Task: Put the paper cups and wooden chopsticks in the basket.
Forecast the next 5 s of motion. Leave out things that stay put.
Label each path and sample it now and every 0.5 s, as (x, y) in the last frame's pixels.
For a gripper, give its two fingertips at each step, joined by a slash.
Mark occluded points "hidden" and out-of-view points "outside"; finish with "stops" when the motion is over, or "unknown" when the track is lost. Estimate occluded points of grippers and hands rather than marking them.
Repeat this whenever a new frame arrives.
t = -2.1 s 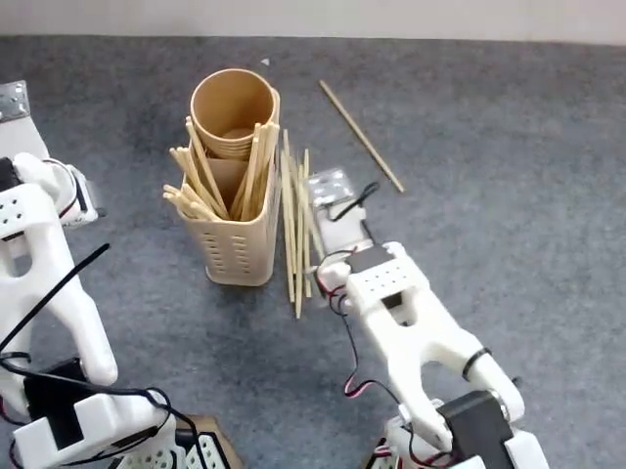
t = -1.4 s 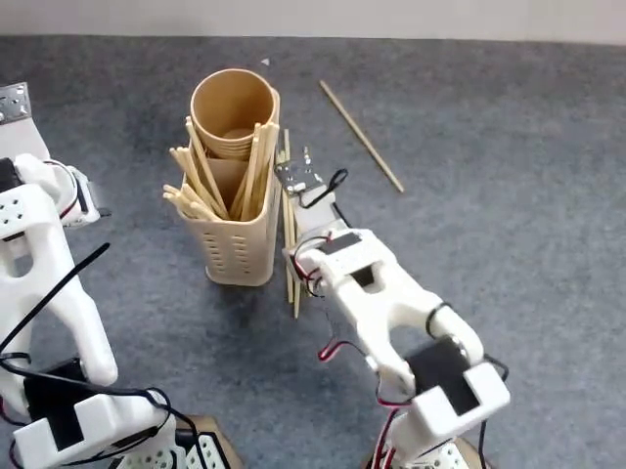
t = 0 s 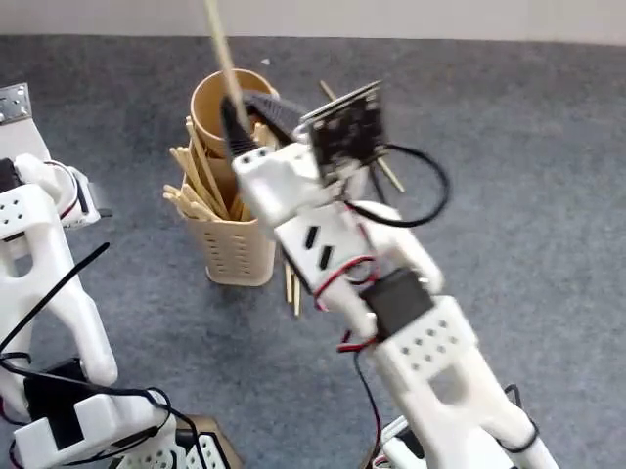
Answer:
wooden chopstick: (227, 66) (211, 107) (201, 163) (200, 175) stops
wooden chopstick: (228, 68) (212, 109) (210, 158) (210, 168) stops
wooden chopstick: (362, 136) (362, 136) (362, 136) hidden (362, 136) (362, 136) (362, 138) (392, 108) (328, 95) (263, 108) (239, 132)
left gripper: (111, 213)/(99, 218) (113, 217)/(101, 222) (113, 218)/(102, 223) (114, 220)/(102, 225) (113, 222)/(102, 227) (115, 223)/(104, 228) (116, 225)/(105, 230) stops
right gripper: (228, 98)/(241, 96) (227, 164)/(239, 160) (239, 147)/(269, 127) (310, 150)/(345, 132) (373, 176)/(404, 164) (384, 184)/(409, 174) (386, 180)/(395, 176) (402, 149)/(411, 147) (335, 143)/(345, 140) (280, 158)/(298, 148) (271, 177)/(299, 156)

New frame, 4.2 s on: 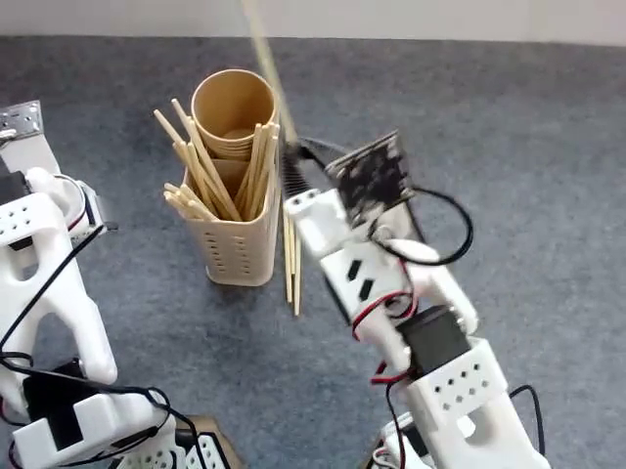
wooden chopstick: (278, 94) (254, 118) (230, 142) (215, 156) stops
right gripper: (286, 147)/(297, 144) (276, 166)/(298, 151) (267, 185)/(299, 159) (273, 225)/(307, 198) (288, 272)/(316, 255) (286, 280)/(312, 265) (288, 282)/(313, 270) (290, 285)/(310, 275) (297, 285)/(313, 278) (309, 277)/(325, 272) (294, 269)/(316, 262)

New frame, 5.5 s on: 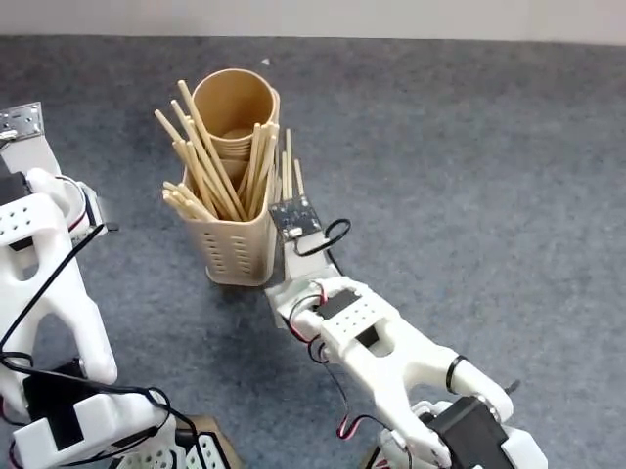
wooden chopstick: (308, 234) (308, 234) hidden hidden (288, 242) (288, 242) (286, 242) (284, 242) (283, 242) (283, 242) (293, 241)
right gripper: (287, 284)/(313, 275) (292, 279)/(315, 271) (286, 276)/(306, 269) (280, 273)/(297, 268) (278, 262)/(297, 257) (282, 261)/(301, 255) (281, 267)/(300, 261) (279, 275)/(298, 269) (276, 278)/(296, 271) (278, 278)/(295, 272) (294, 270)/(307, 266)

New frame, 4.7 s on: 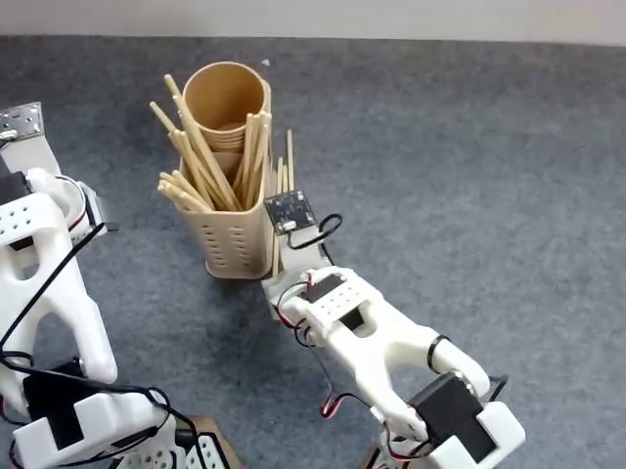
wooden chopstick: (283, 242) (300, 240) (349, 222) (341, 220) (333, 217) (334, 211) (337, 204) (329, 118) (235, 89) (221, 138) (226, 176)
wooden chopstick: (291, 201) (299, 196) (360, 189) hidden hidden hidden hidden (331, 194) hidden (331, 194) hidden
right gripper: (280, 278)/(295, 273) (304, 264)/(314, 261) (354, 254)/(370, 251) (343, 240)/(360, 236) (333, 226)/(350, 220) (335, 221)/(350, 216) (340, 218)/(351, 214) (332, 153)/(343, 150) (238, 121)/(250, 116) (227, 151)/(252, 139) (242, 165)/(250, 160)

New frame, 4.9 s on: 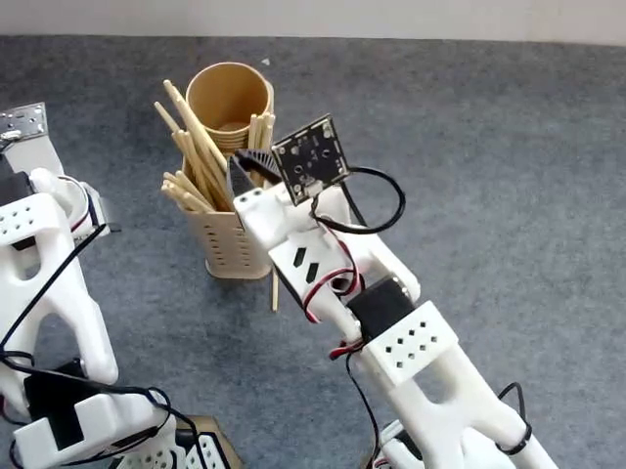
beige plastic basket: (232, 189) (255, 184) (266, 190) (249, 184) stops
stack of brown paper cups: (229, 109) (270, 107) (297, 119) (263, 109) (256, 107) stops
wooden chopstick: (200, 167) (234, 164) (243, 188) (224, 181) (220, 180) stops
wooden chopstick: (212, 163) (242, 164) (247, 183) (228, 173) (224, 171) stops
wooden chopstick: (210, 152) (242, 150) (248, 176) (228, 168) (224, 166) stops
wooden chopstick: (219, 158) (251, 246) (254, 264) (215, 283) (207, 286) stops
wooden chopstick: (277, 234) (277, 234) (293, 235) (293, 235) (293, 235) (293, 235) (293, 235) (293, 235) (296, 234) (317, 227) (329, 222)
right gripper: (230, 157)/(238, 152) (291, 193)/(299, 190) (252, 203)/(260, 199) (240, 197)/(249, 194) (266, 220)/(281, 213) (293, 245)/(314, 234) (288, 250)/(309, 240) (287, 254)/(306, 246) (290, 252)/(305, 246) (313, 231)/(328, 226) (341, 205)/(362, 199)

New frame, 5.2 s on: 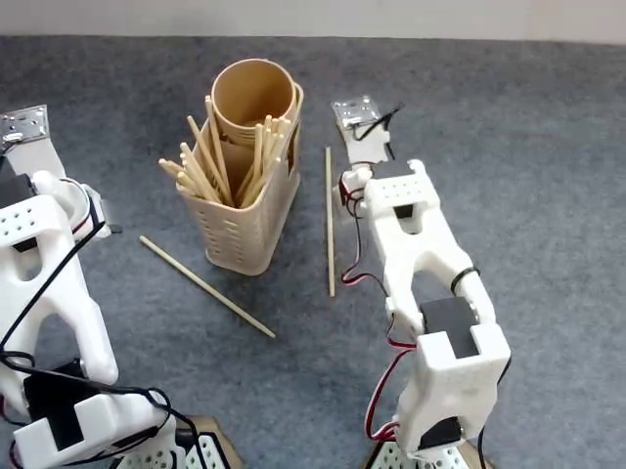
wooden chopstick: hidden hidden hidden (355, 115) (251, 93) (217, 97) (206, 109) (202, 149) stops
wooden chopstick: (330, 222) (330, 222) (330, 222) (330, 222) hidden hidden (330, 222) hidden hidden (328, 214) (326, 202)
right gripper: (350, 196)/(374, 190) (354, 198)/(376, 190) (364, 200)/(373, 196) (357, 156)/(367, 153) (254, 131)/(266, 127) (225, 132)/(251, 120) (221, 138)/(264, 115) (274, 184)/(319, 157) (315, 248)/(344, 235) (326, 250)/(343, 243) (336, 238)/(344, 234)

